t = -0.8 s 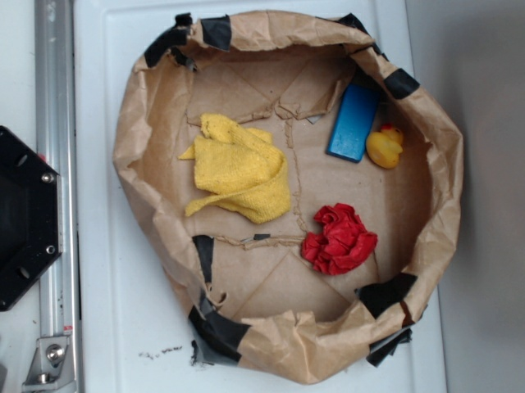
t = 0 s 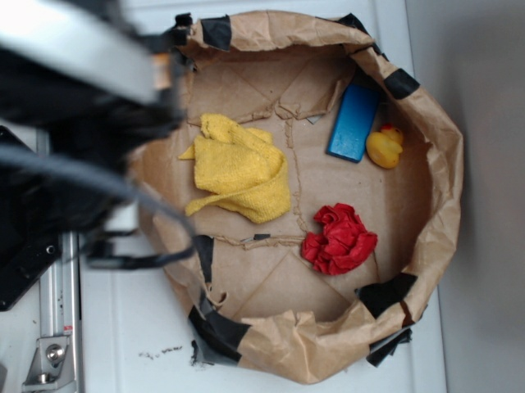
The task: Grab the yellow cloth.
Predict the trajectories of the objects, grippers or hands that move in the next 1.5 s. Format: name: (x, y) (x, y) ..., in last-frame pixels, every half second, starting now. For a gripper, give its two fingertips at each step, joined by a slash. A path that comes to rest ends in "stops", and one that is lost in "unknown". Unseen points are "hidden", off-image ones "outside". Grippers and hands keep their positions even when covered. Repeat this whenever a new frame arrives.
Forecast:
black robot gripper: (152, 139)/(94, 123) (282, 143)/(224, 119) (302, 171)/(242, 143) (290, 177)/(232, 151)

